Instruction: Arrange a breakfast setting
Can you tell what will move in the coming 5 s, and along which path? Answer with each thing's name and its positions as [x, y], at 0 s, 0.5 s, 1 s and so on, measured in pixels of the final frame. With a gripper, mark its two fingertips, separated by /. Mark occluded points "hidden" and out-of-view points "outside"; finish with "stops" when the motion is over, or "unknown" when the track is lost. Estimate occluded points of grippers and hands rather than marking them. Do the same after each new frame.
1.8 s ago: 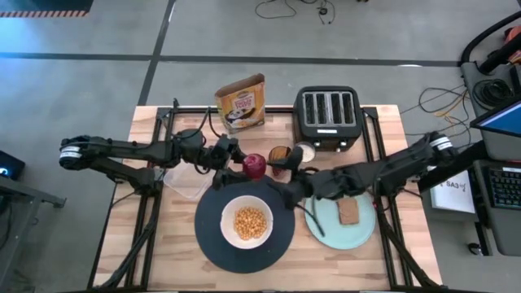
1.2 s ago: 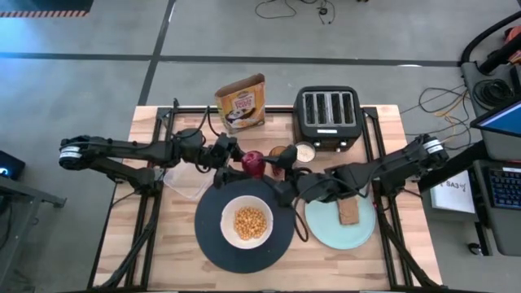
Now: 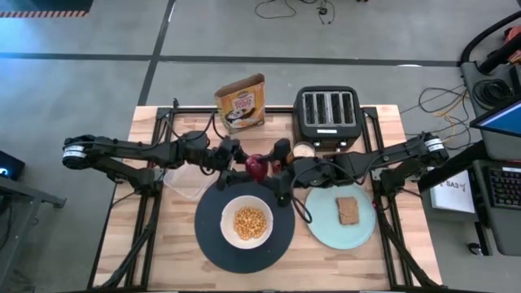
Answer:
red apple: [256, 167] [257, 163] [256, 151] [255, 142] [253, 147] [252, 154] [253, 153] [254, 151] [256, 150] [259, 149] [275, 160]
robot's left gripper: [258, 165]/[254, 179] [258, 160]/[255, 174] [257, 149]/[255, 162] [256, 136]/[254, 150] [256, 137]/[254, 158] [256, 146]/[251, 167] [259, 144]/[255, 165] [259, 143]/[255, 165] [260, 141]/[255, 164] [258, 137]/[253, 162] [250, 127]/[250, 151]
robot's right gripper: [257, 179]/[255, 160] [261, 175]/[259, 154] [265, 170]/[263, 148] [266, 156]/[268, 135] [267, 163]/[272, 140] [258, 165]/[261, 141] [257, 161]/[258, 138] [256, 161]/[258, 139] [256, 161]/[258, 139] [259, 160]/[260, 138] [270, 156]/[273, 135]

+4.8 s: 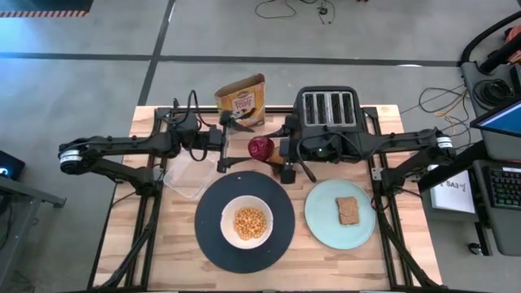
red apple: [261, 149] [295, 177] [324, 202] [331, 206] [329, 203] [324, 199] stops
clear plastic container: [190, 174] [190, 174] [190, 174] [190, 174] [190, 174] [190, 174] [190, 174] [190, 174] [190, 173] [196, 169] [199, 166]
robot's left gripper: [254, 132]/[252, 157] [242, 122]/[244, 146] [237, 122]/[240, 146] [237, 126]/[239, 149] [237, 126]/[239, 150] [237, 126]/[239, 150] [236, 129]/[238, 152] [230, 139]/[234, 158] [214, 149]/[221, 166] [216, 153]/[222, 166] [221, 141]/[226, 153]
robot's right gripper: [262, 158]/[264, 136] [289, 166]/[294, 149] [316, 214]/[325, 202] [323, 213]/[334, 202] [322, 210]/[334, 199] [319, 210]/[331, 198] [298, 187]/[307, 174] [277, 164]/[279, 145] [272, 160]/[273, 140] [273, 163]/[274, 143] [273, 163]/[275, 144]

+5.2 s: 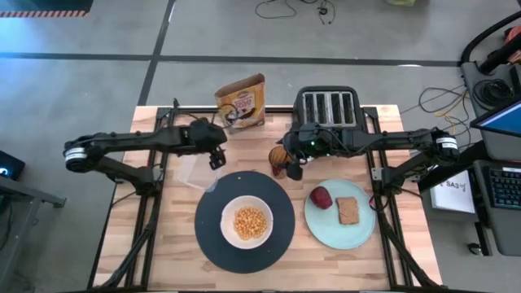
purple metallic spoon: [282, 161] [282, 161] [282, 161] [282, 161] [282, 161] [282, 161] [282, 161] [282, 161] [282, 160] [282, 157] [281, 151]
robot's left gripper: [219, 137]/[225, 150] [233, 136]/[234, 152] [222, 114]/[229, 130] [223, 119]/[229, 134] [223, 120]/[229, 135] [223, 121]/[229, 136] [223, 121]/[229, 136] [223, 121]/[229, 136] [223, 121]/[229, 136] [234, 135]/[235, 152] [244, 131]/[246, 148]
robot's right gripper: [273, 162]/[275, 143] [274, 152]/[279, 135] [276, 152]/[284, 137] [287, 154]/[296, 141] [286, 150]/[294, 140] [286, 151]/[293, 143] [286, 152]/[290, 146] [286, 148]/[287, 147] [286, 147]/[286, 147] [285, 143]/[285, 143] [287, 139]/[287, 139]

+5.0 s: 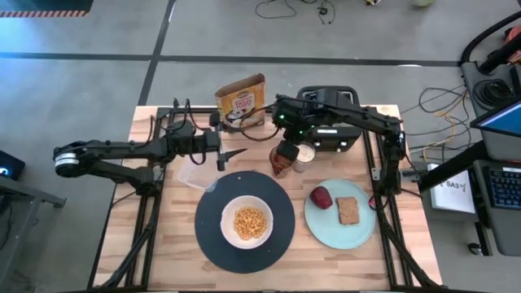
purple metallic spoon: [281, 151] [282, 147] [280, 148] [279, 148] [272, 146] [253, 149] [215, 176] [200, 203] [212, 214] [219, 216] [222, 217]
robot's left gripper: [244, 131]/[246, 148] [273, 132]/[273, 148] [287, 142]/[286, 153] [287, 146]/[286, 148] [282, 144]/[282, 144] [268, 143]/[268, 143] [220, 179]/[220, 179] [196, 207]/[196, 207] [200, 223]/[200, 223] [209, 222]/[209, 222] [212, 222]/[209, 223]
robot's right gripper: [287, 139]/[287, 139] [287, 136]/[287, 136] [287, 139]/[287, 139] [286, 138]/[286, 138] [285, 137]/[287, 129] [291, 129]/[294, 120] [293, 135]/[295, 126] [295, 138]/[297, 129] [293, 145]/[295, 136] [293, 155]/[294, 146] [293, 157]/[294, 148]

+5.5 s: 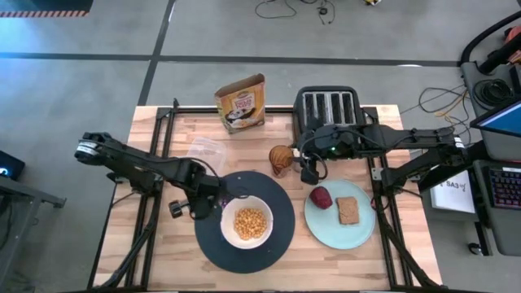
robot's left gripper: [204, 214]/[204, 214] [217, 187]/[217, 187] [214, 157]/[214, 157] [212, 150]/[212, 150] [206, 141]/[206, 141] [193, 133]/[193, 133] [203, 148]/[203, 148] [201, 175]/[201, 175] [192, 198]/[192, 198] [193, 199]/[193, 199] [191, 193]/[191, 193]
robot's right gripper: [288, 157]/[289, 148] [275, 159]/[276, 149] [282, 146]/[283, 137] [294, 145]/[296, 136] [308, 145]/[310, 136] [318, 140]/[321, 131] [319, 136]/[322, 128] [319, 134]/[322, 126] [318, 135]/[321, 127] [327, 138]/[330, 130] [336, 140]/[338, 134]

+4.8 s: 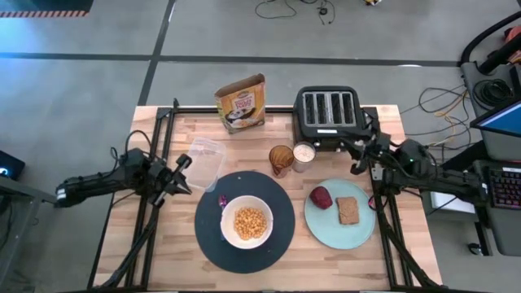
robot's left gripper: [190, 194]/[190, 194] [194, 194]/[194, 194] [194, 195]/[194, 195] [195, 197]/[195, 197] [202, 191]/[202, 191] stops
robot's right gripper: [334, 139]/[336, 133] [334, 147]/[336, 140] [331, 158]/[332, 155] [330, 165]/[330, 163] [334, 161]/[334, 159] [338, 158]/[338, 156] [336, 150]/[336, 148] [332, 164]/[332, 162] [327, 161]/[327, 160] stops

